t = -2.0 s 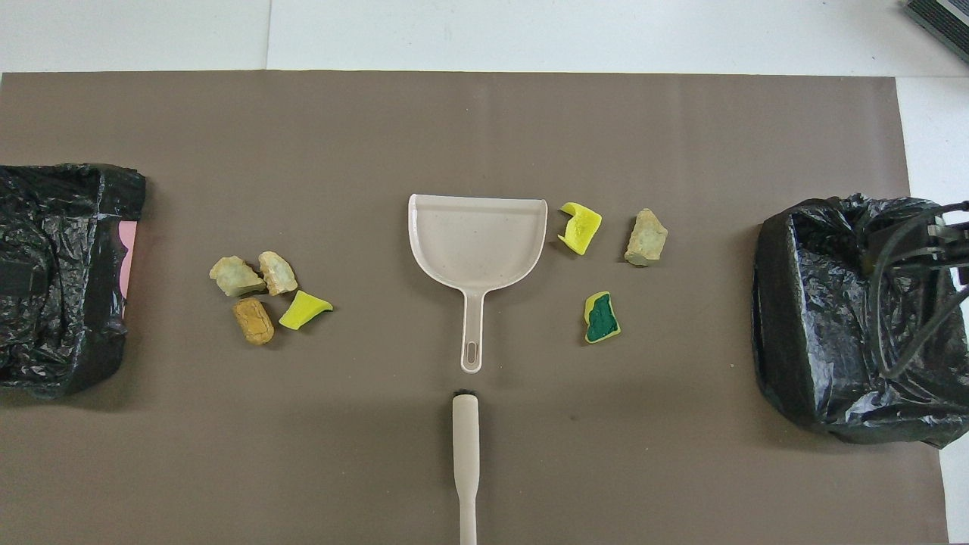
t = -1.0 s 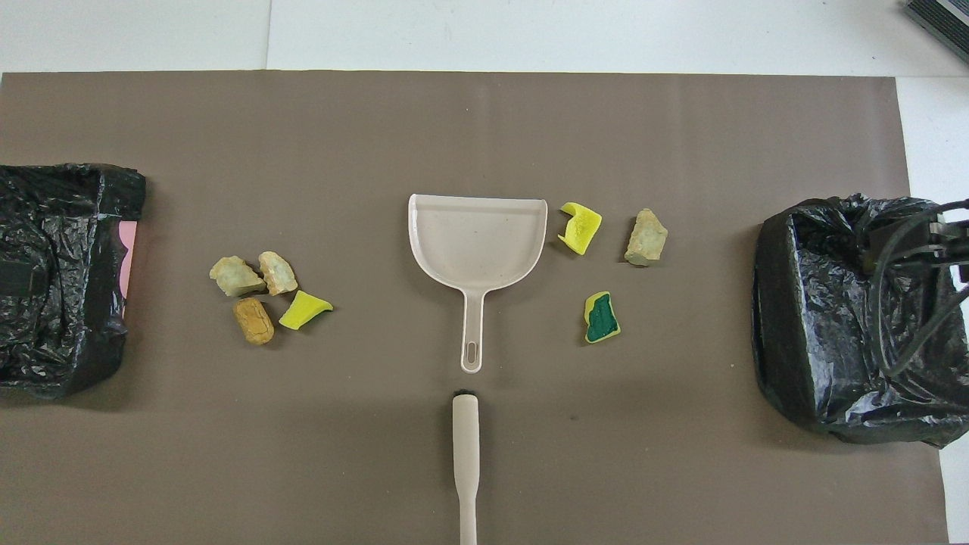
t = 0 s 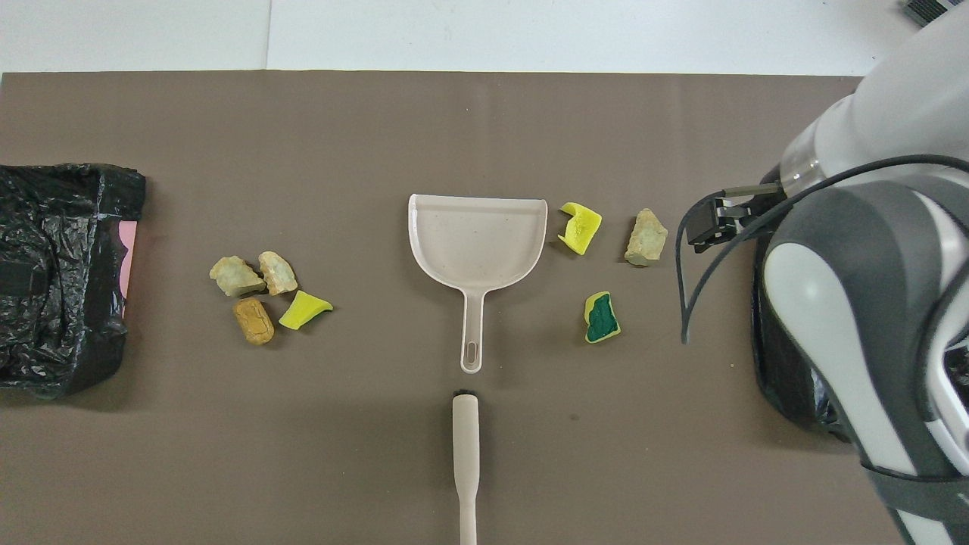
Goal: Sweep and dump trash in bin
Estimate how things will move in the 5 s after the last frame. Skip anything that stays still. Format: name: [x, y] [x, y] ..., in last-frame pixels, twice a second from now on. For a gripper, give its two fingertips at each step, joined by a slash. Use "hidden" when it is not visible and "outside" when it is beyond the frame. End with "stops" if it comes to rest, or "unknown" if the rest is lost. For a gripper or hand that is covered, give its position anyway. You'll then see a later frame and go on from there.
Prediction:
beige dustpan: [477, 257] [477, 257] [477, 257] [477, 257] [477, 257] [483, 250] [493, 238] [520, 224] [551, 236] [555, 274] [571, 299]
robot's left gripper: [33, 282]/outside [33, 282]/outside [33, 282]/outside [33, 282]/outside [33, 282]/outside [33, 282]/outside [34, 286]/outside [65, 332]/outside [268, 396]/[187, 395] [408, 436]/[338, 440] [479, 477]/[420, 479]
robot's right gripper: [774, 238]/[698, 243] [644, 240]/[576, 236] [561, 267]/[498, 259] [515, 305]/[457, 296] [505, 319]/[451, 311] [484, 326]/[465, 324] [493, 315]/[472, 312] [562, 297]/[541, 302] [626, 282]/[612, 297] [642, 294]/[634, 314] [659, 292]/[659, 314]

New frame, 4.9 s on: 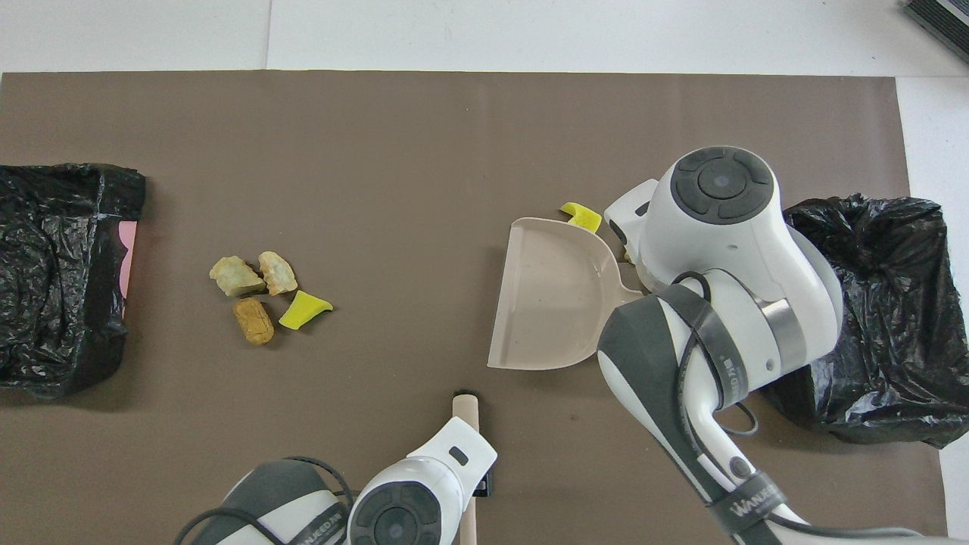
beige dustpan: [569, 297] [576, 306] [583, 339] [576, 343] [563, 347] [539, 350] [509, 354] [496, 351] stops
beige hand brush: [466, 477] [466, 477] [466, 477] [466, 476] [452, 470] [409, 444] [351, 394] [276, 334] [168, 256] [183, 283] [213, 309]
pale greenish-beige chunk: [235, 276] [235, 276] [235, 276] [235, 276] [235, 276] [235, 276] [235, 276] [235, 276] [235, 276] [234, 280] [253, 295]
robot's left gripper: [466, 471]/[405, 475] [491, 506]/[433, 506] [500, 534]/[442, 532] [478, 528]/[456, 528] [467, 521]/[452, 521] [424, 484]/[408, 486] [341, 414]/[323, 415] [232, 338]/[214, 338] [158, 292]/[141, 292] [183, 319]/[167, 318] [214, 352]/[198, 351]
robot's right gripper: [657, 293]/[654, 314] [664, 313]/[666, 334] [666, 321]/[668, 342] [658, 321]/[661, 342] [646, 324]/[649, 345] [617, 324]/[620, 345] [574, 336]/[575, 356] stops

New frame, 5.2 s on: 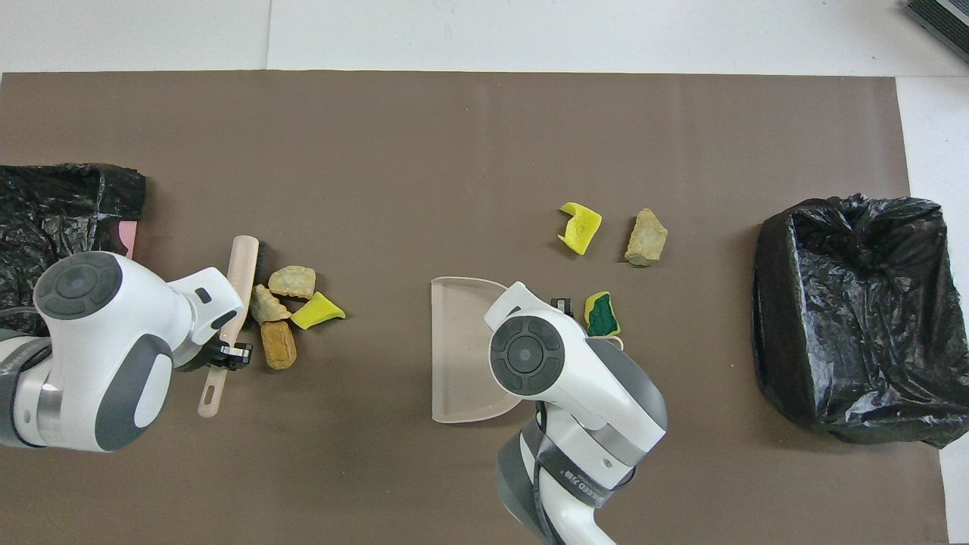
beige hand brush: [232, 321] [267, 331] [328, 355] [394, 385] [360, 386] [291, 392] [268, 423] [344, 428] [407, 425] [426, 421] [421, 419]
pale greenish-beige chunk: [268, 306] [307, 314] [365, 338] [425, 368] [425, 369] [422, 368] [422, 368] [429, 368] [465, 372] [477, 369] [484, 363]
cream and orange striped chunk: [292, 282] [327, 286] [390, 308] [461, 340] [463, 341] [463, 341] [463, 341] [464, 340] [470, 339] [474, 336] [480, 330]
orange-brown nugget: [277, 344] [293, 353] hidden hidden hidden [301, 363] [317, 364] [382, 369] [436, 377] [453, 375] [459, 370]
yellow sponge wedge: [316, 312] [356, 312] [414, 331] [472, 362] [479, 374] [488, 392] [488, 392] [489, 391] [501, 387] [504, 384] [511, 379]
robot's left gripper: [244, 365]/[229, 363] [322, 386]/[307, 384] [379, 414]/[364, 410] [402, 427]/[386, 424] [290, 424]/[272, 427] [218, 432]/[201, 439] [281, 459]/[264, 463] [360, 468]/[344, 470] [426, 462]/[411, 464] [448, 457]/[432, 459] [434, 454]/[417, 456]

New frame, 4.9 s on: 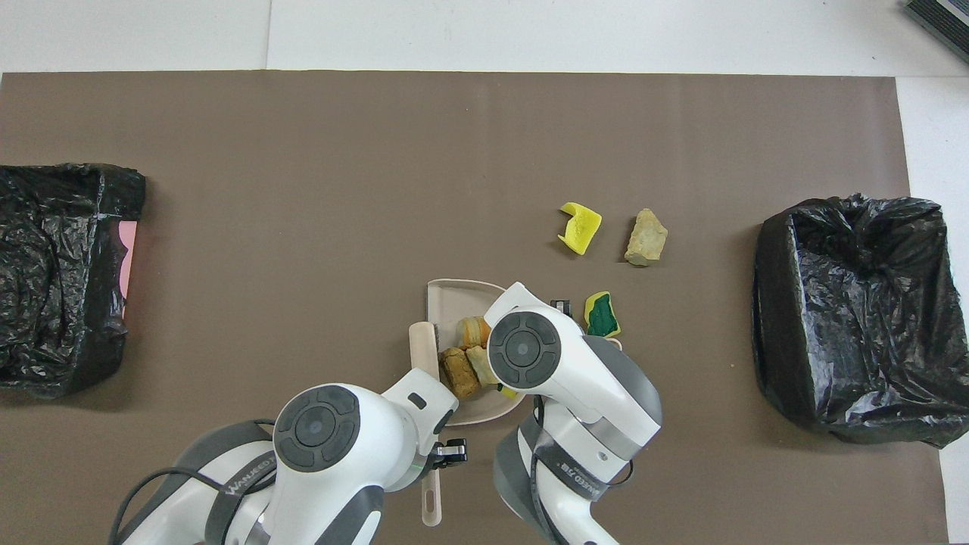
beige dustpan: [492, 351] [499, 337] [518, 318] [588, 294] [672, 275] [728, 269] [862, 268] [914, 300] [918, 322] [948, 333] [958, 336]
beige hand brush: [428, 419] [374, 415] [372, 426] [429, 441] [478, 451] [483, 450] [488, 446] stops
pale greenish-beige chunk: [483, 365] [490, 351] [510, 332] [584, 309] [670, 291] [726, 285] [865, 283] [918, 314] [882, 335] [864, 335] [896, 341]
cream and orange striped chunk: [478, 332] [487, 317] [505, 299] [572, 276] [652, 257] [706, 249] [841, 246] [901, 276] [893, 298] [843, 303] [827, 304]
orange-brown nugget: [459, 371] [462, 361] [481, 342] [554, 320] [638, 303] [692, 298] [828, 298] [884, 329] [832, 365] [842, 364] [846, 368]
yellow sponge wedge: [510, 381] [517, 364] [539, 342] [613, 320] [699, 303] [754, 298] [893, 294] [955, 310] [933, 338] [922, 359] [946, 363]
robot's left gripper: [440, 456]/[424, 458] [387, 454]/[369, 456] [398, 476]/[380, 478] [471, 486]/[454, 489] [494, 492]/[478, 494] [495, 489]/[480, 491] [504, 481]/[472, 486] [464, 412]/[408, 428] [383, 357]/[327, 373] [290, 327]/[229, 340] [204, 322]/[137, 331]
robot's right gripper: [569, 337]/[569, 356] [576, 325]/[576, 344] [621, 293]/[622, 313] [696, 267]/[700, 287] [784, 251]/[788, 272] [909, 241]/[913, 263] outside outside outside outside outside

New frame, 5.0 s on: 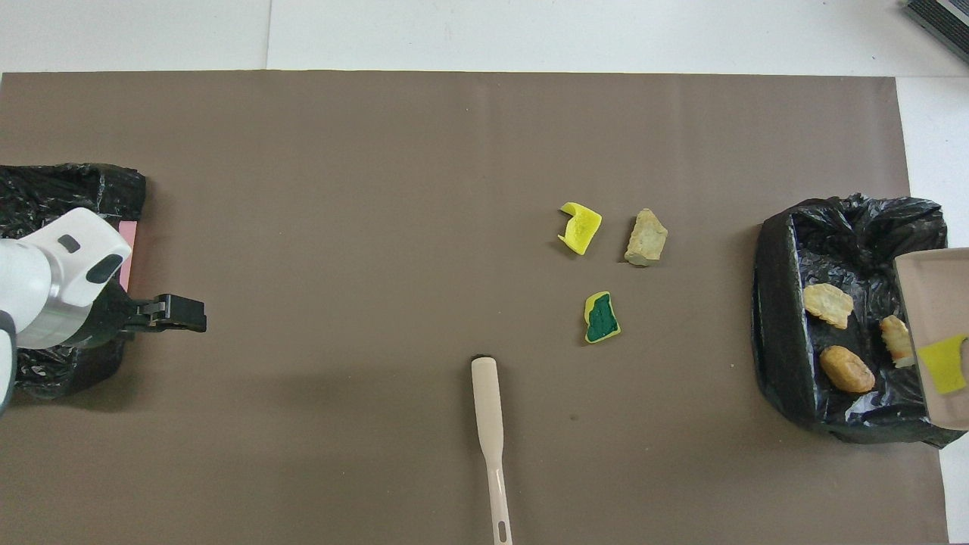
beige dustpan: [958, 336] [965, 315] [953, 315] [896, 310] [811, 283] [717, 258] [631, 234] [529, 248] [480, 229] [471, 228] [471, 229]
robot's left gripper: [203, 322]/[136, 331] [118, 310]/[34, 317] [88, 296]/outside [84, 287]/outside stops
robot's right gripper: outside outside outside outside [914, 295]/[908, 318] [802, 308]/[789, 324] [683, 308]/[665, 317] [563, 323]/[543, 326] [475, 300]/[456, 299] [493, 302]/[443, 298] [509, 365]/[448, 366]

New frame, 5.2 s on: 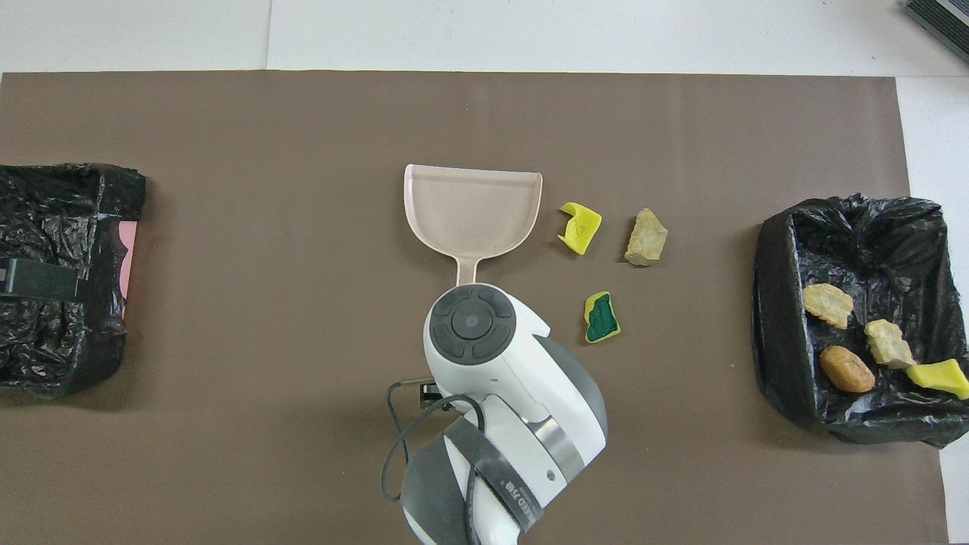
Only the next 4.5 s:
beige hand brush: [491, 445] [491, 445] [491, 445] [497, 441] [513, 431] [569, 395] [650, 341] [685, 301] [682, 294] [668, 304]
tan stone-like chunk: [647, 239] [647, 239] [647, 239] [647, 239] [647, 239] [647, 239] [647, 239] [649, 240] [641, 246] [623, 256]
robot's left gripper: [79, 291]/outside [79, 291]/outside [79, 291]/outside [87, 292]/outside [166, 267]/[80, 256] [300, 228]/[227, 217] [431, 244]/[370, 237] [484, 284]/[428, 278] [487, 299]/[432, 292] [484, 303]/[443, 299]
robot's right gripper: [512, 396]/[450, 400] [525, 458]/[469, 463] [524, 480]/[480, 483] [511, 486]/[493, 487] [511, 480]/[495, 481] [577, 432]/[561, 430] [661, 376]/[645, 375] [711, 322]/[695, 324] [701, 316]/[686, 318] [690, 329]/[675, 333]

